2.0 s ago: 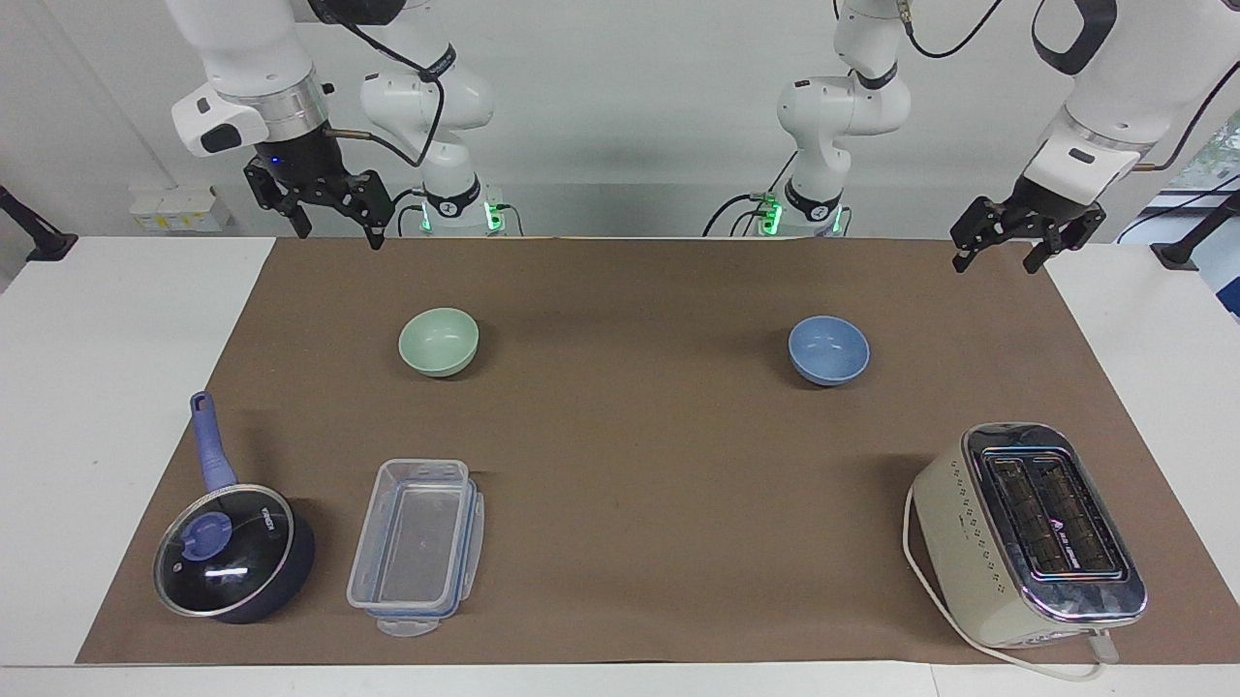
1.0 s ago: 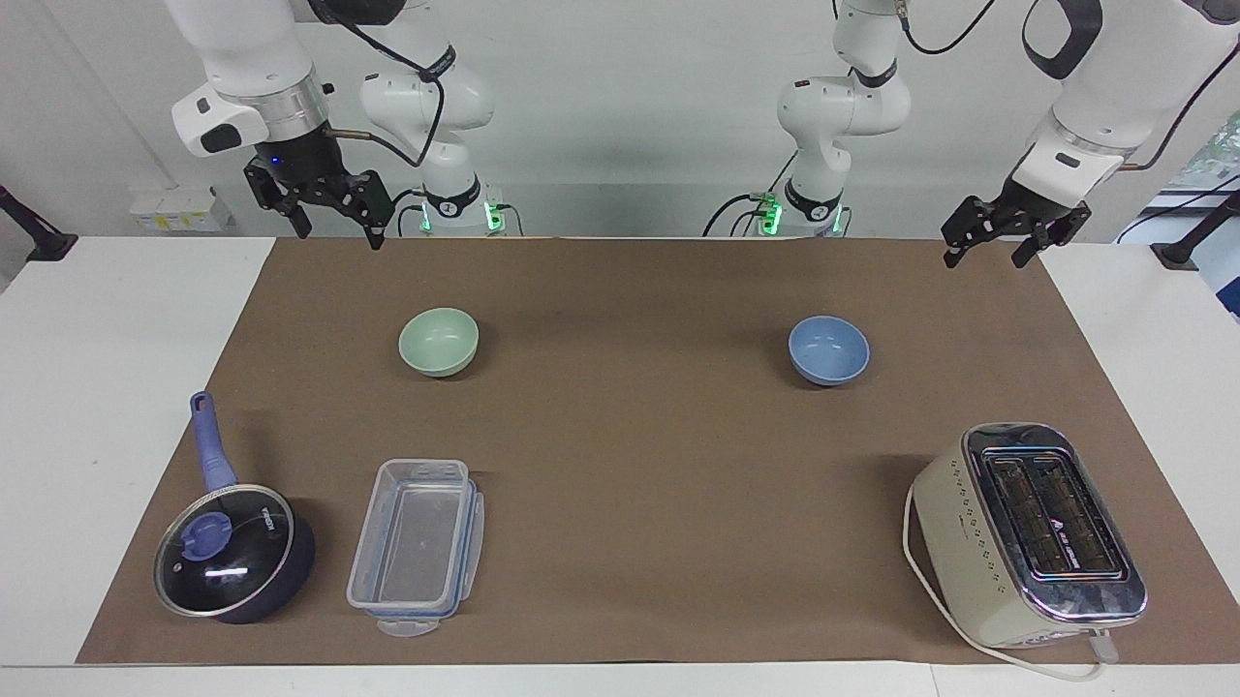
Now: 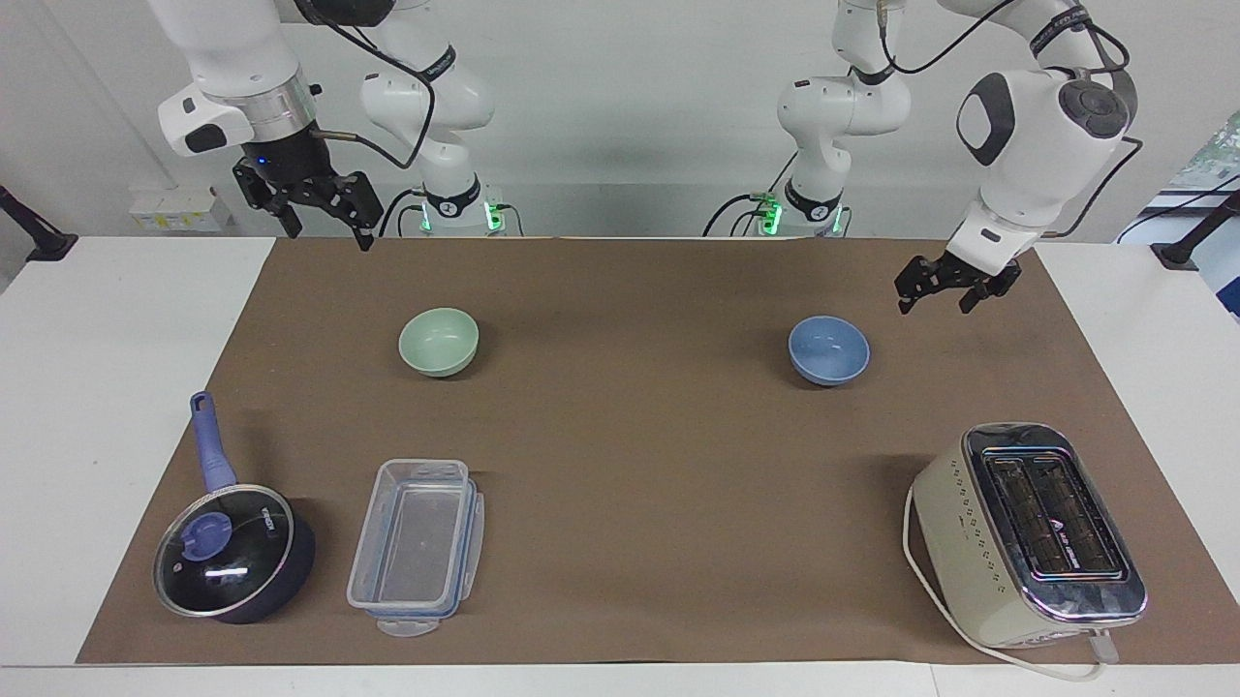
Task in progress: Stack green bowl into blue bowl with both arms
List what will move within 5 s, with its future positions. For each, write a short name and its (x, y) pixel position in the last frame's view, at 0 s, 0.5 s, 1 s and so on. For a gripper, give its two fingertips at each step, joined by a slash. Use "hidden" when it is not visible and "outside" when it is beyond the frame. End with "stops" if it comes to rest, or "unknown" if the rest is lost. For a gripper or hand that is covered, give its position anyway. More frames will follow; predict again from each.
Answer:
blue bowl: (829, 350) (829, 350) (829, 350) (829, 350) (824, 354) (830, 354) (816, 336) (793, 329) (707, 328) (660, 326) (655, 327)
robot's left gripper: (907, 309)/(963, 307) (879, 328)/(931, 327) (842, 345)/(889, 345) (842, 355)/(864, 355) (859, 359)/(861, 359) (873, 344)/(876, 344) (859, 339)/(862, 339) (790, 342)/(793, 342) (719, 338)/(721, 338) (676, 333)/(688, 334) (712, 351)/(759, 351)

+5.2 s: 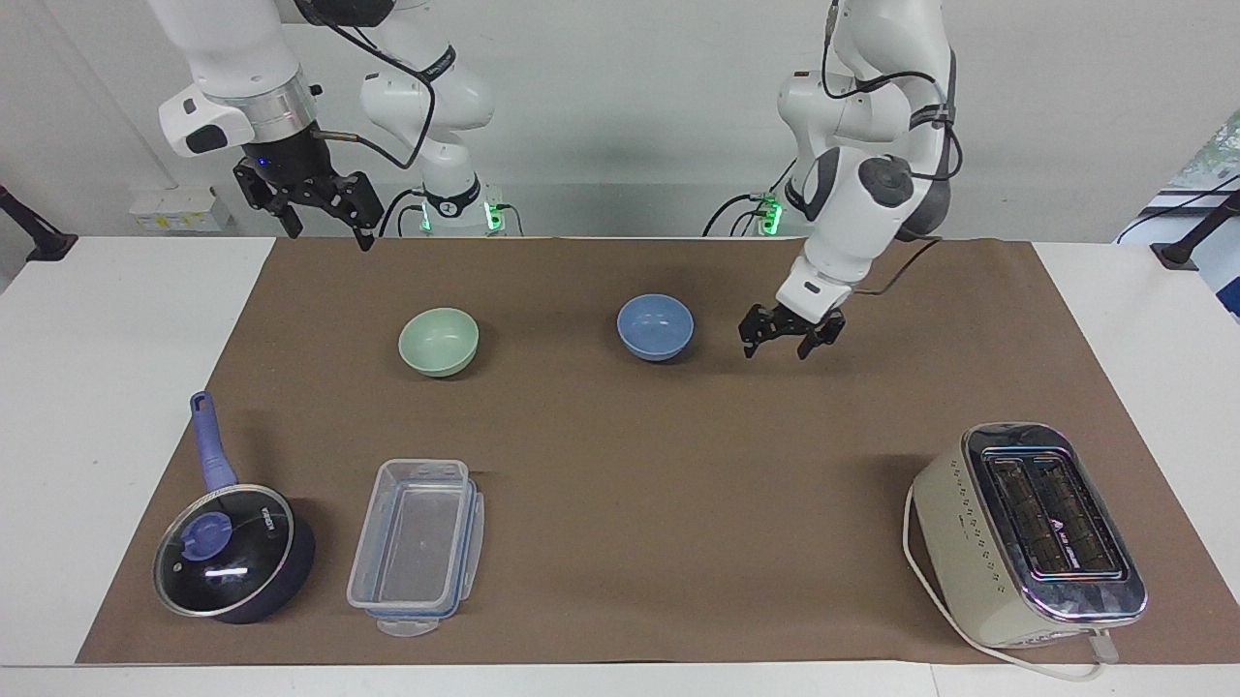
green bowl: (438, 343) (438, 343) (438, 343) (438, 343) (438, 343) (438, 343) (438, 343) (438, 343) (438, 343) (443, 339) (488, 323)
robot's left gripper: (747, 356)/(796, 357) (846, 354)/(902, 357) (911, 299)/(976, 301) (928, 281)/(995, 283) (929, 282)/(995, 284) (928, 282)/(995, 284) (931, 282)/(997, 283) (954, 280)/(1018, 278) stops
robot's right gripper: (298, 233)/(365, 245) (298, 233)/(365, 245) (292, 242)/(357, 252) (308, 258)/(370, 267) (332, 299)/(389, 302) (361, 334)/(411, 334) (379, 343)/(425, 338) (386, 348)/(427, 343) (400, 348)/(416, 346) (409, 346)/(411, 346) (462, 323)/(464, 322)

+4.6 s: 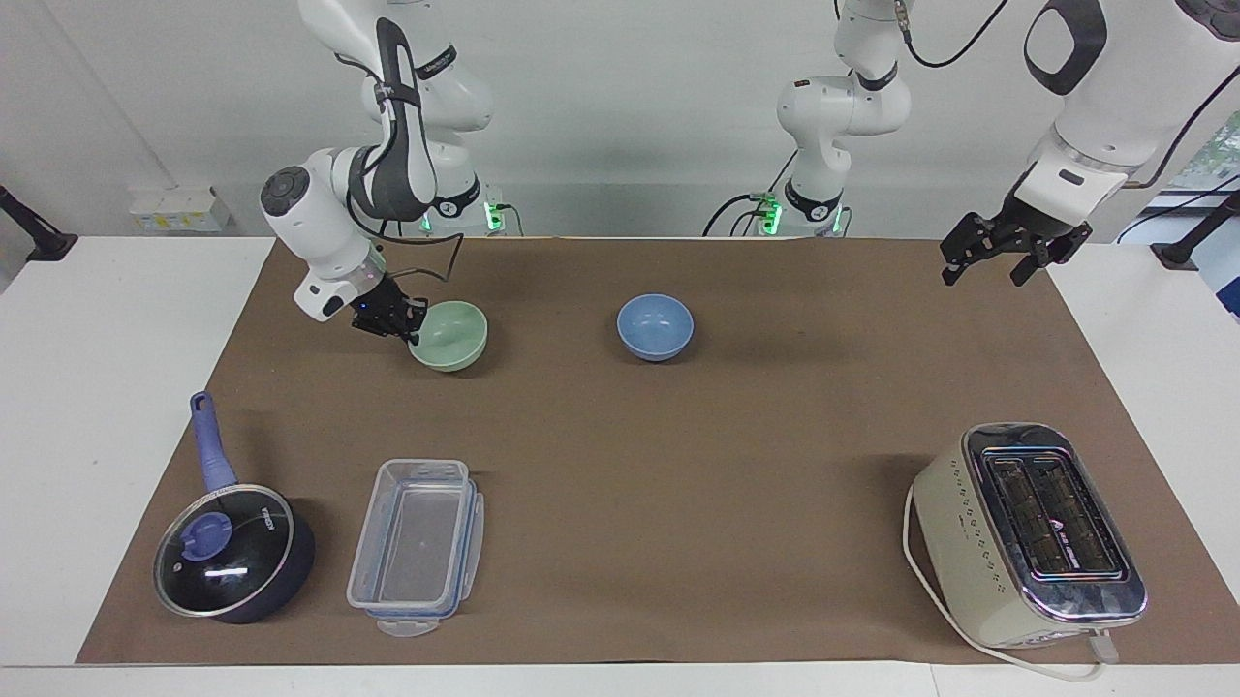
green bowl: (448, 337) (497, 320) (554, 304) (604, 296) (631, 303) (652, 317) stops
robot's right gripper: (412, 343)/(414, 343) (482, 318)/(484, 318) (547, 302)/(549, 302) (588, 304)/(590, 304) (608, 314)/(610, 314) (614, 320)/(616, 320) (614, 321)/(616, 321) (608, 320)/(627, 319) (596, 308)/(637, 304) (485, 290)/(540, 291) (332, 267)/(394, 276)

